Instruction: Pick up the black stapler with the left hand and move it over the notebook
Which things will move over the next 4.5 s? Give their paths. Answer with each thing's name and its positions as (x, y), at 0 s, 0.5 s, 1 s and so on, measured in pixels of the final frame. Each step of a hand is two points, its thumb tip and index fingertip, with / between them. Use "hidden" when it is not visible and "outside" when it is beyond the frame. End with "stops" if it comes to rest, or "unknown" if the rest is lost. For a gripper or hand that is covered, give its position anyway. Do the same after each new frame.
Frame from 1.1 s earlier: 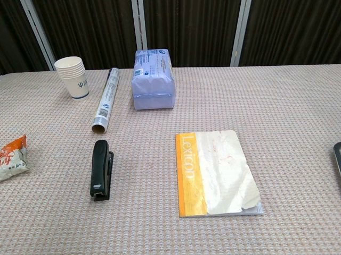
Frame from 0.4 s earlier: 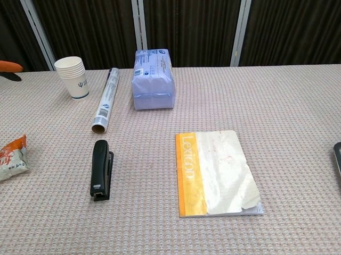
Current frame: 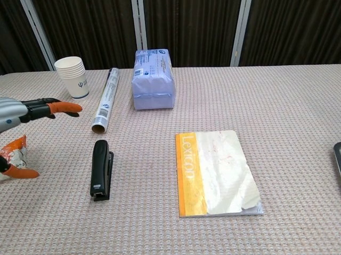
black stapler: (101, 170) (101, 170) (101, 170) (104, 169) (94, 166) (123, 151) (174, 135) (217, 142) (215, 150) (219, 154)
left robot hand: (39, 174)/(82, 109) (77, 185)/(122, 124) (85, 188)/(123, 151) (98, 178)/(111, 165) (97, 176)/(105, 162) (127, 159)/(132, 144) (180, 142)/(183, 127) (223, 149)/(226, 134) (220, 159)/(229, 137) (217, 173)/(253, 120)

